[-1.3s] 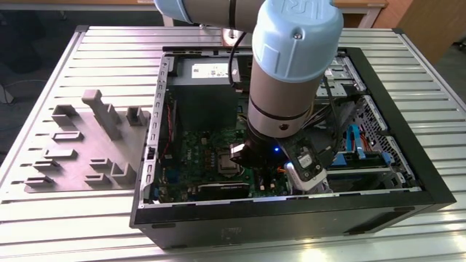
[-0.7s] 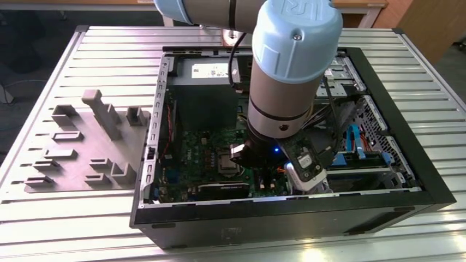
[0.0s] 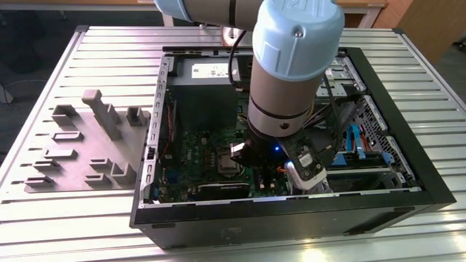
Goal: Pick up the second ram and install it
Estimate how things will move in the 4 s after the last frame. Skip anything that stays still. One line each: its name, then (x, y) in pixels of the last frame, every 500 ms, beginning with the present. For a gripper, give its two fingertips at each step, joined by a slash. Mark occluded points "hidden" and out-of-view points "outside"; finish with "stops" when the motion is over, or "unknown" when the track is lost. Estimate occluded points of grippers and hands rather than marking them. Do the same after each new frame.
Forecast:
gripper: (262, 179)/(262, 179) (263, 177)/(263, 177) (263, 175)/(263, 175) (263, 172)/(263, 172) (262, 165)/(261, 165) (261, 160)/(261, 160) stops

